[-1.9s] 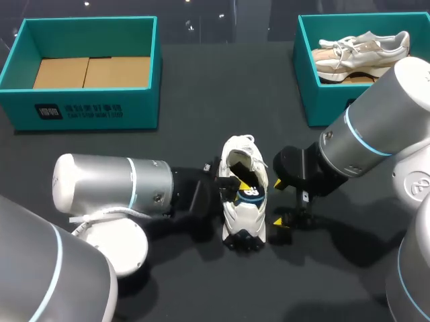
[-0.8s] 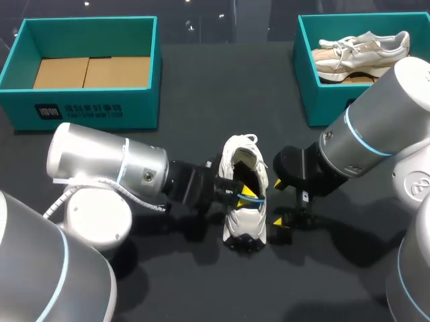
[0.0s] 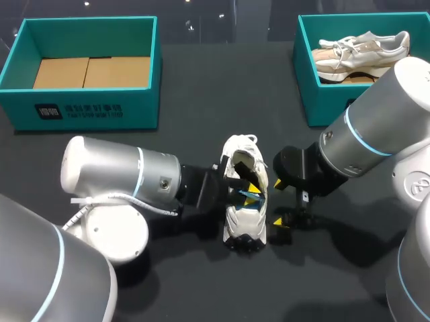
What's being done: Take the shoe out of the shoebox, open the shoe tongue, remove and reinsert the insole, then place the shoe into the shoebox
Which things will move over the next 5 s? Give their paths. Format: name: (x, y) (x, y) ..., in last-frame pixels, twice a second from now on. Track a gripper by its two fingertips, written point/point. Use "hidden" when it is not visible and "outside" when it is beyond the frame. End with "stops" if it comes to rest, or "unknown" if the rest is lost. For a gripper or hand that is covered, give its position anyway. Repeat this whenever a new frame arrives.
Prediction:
robot's left gripper: (257, 195)/(256, 198) (257, 188)/(253, 202) (248, 201)/(247, 203) (247, 190)/(246, 192) (251, 188)/(251, 190) (256, 186)/(254, 196) (253, 196)/(252, 198) (250, 197)/(249, 199) (254, 190)/(250, 202) (247, 193)/(242, 206) (234, 188)/(227, 201)

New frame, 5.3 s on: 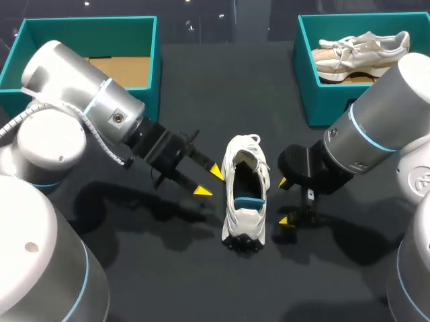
robot's left gripper: (221, 182)/(212, 194) (202, 168)/(190, 179) (185, 150)/(173, 158) (171, 139)/(171, 139) (177, 140)/(177, 140) (193, 134)/(193, 134) (196, 131)/(196, 131) (228, 147)/(228, 147) (237, 150)/(237, 150) (238, 180)/(238, 180) (243, 200)/(243, 200)
robot's right gripper: (283, 224)/(282, 192) (306, 219)/(303, 186) (314, 217)/(311, 183) (337, 212)/(330, 179) (348, 213)/(340, 180) stops

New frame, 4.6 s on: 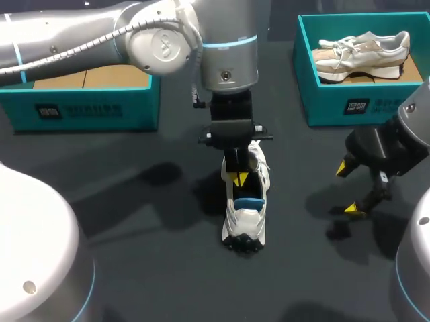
black and blue insole: (247, 190) (247, 193) (247, 195) (247, 195) (247, 196) (247, 198) hidden (247, 199) hidden hidden hidden
robot's left gripper: (240, 184)/(239, 184) (243, 204)/(243, 204) (242, 216)/(242, 216) (245, 213)/(245, 213) (247, 196)/(247, 196) (248, 218)/(247, 218) (247, 217)/(247, 217) (247, 208)/(247, 208) (247, 208)/(247, 208) (245, 219)/(245, 219) (242, 226)/(242, 226)

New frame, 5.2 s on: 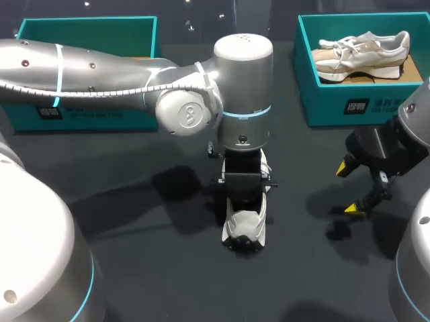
robot's left gripper: (243, 221)/(243, 221) (244, 205)/(244, 205) (246, 205)/(246, 205) (248, 225)/(248, 225) (245, 202)/(245, 202) (250, 220)/(250, 220) (248, 225)/(248, 225) (246, 205)/(246, 205) (250, 224)/(250, 224) (245, 211)/(245, 211) (246, 197)/(246, 197)

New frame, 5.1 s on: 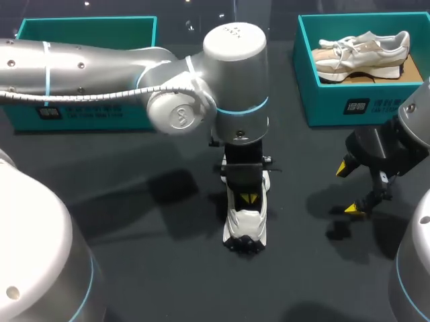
white sneaker with black sole: (246, 192) (245, 193) (245, 193) (245, 193) (245, 193) (245, 193) (249, 195) (253, 197) stops
robot's left gripper: (250, 200)/(250, 200) (247, 227)/(247, 227) (243, 210)/(243, 210) (241, 190)/(241, 190) (250, 201)/(250, 201) (250, 217)/(250, 217) (245, 230)/(245, 230) (247, 232)/(247, 232) (255, 208)/(255, 208) (261, 207)/(261, 207) (248, 208)/(248, 208)

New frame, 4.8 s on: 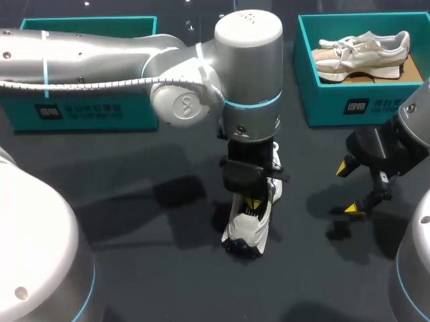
robot's left gripper: (255, 206)/(255, 206) (244, 218)/(244, 218) (243, 233)/(243, 233) (255, 215)/(255, 214) (258, 206)/(258, 206) (254, 199)/(254, 199) (264, 203)/(251, 198) (269, 202)/(234, 191) (270, 190)/(241, 184) (273, 177)/(244, 172) (270, 160)/(255, 158)

